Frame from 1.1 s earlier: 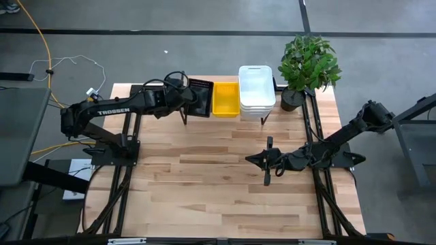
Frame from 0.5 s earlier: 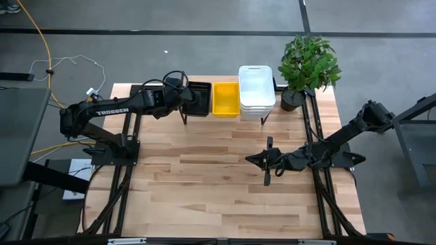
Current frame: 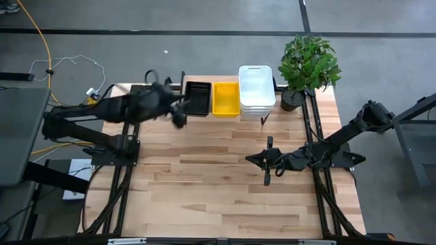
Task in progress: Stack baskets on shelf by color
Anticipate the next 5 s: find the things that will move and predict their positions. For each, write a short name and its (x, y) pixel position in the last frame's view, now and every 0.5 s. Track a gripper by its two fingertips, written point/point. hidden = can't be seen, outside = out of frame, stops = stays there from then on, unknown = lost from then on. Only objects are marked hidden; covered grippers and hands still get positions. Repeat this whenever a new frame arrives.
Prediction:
robot's left gripper: (186, 93)/(191, 97) (175, 129)/(175, 129) (178, 145)/(178, 145) (179, 148)/(179, 148) (179, 145)/(179, 145) (179, 145)/(179, 145) (179, 145)/(179, 145) (178, 143)/(178, 143) (170, 138)/(170, 138) stops
robot's right gripper: (245, 158)/(245, 158) (245, 158)/(245, 158) (245, 156)/(245, 156) (247, 150)/(247, 150) (266, 151)/(266, 151) (277, 146)/(277, 146) stops

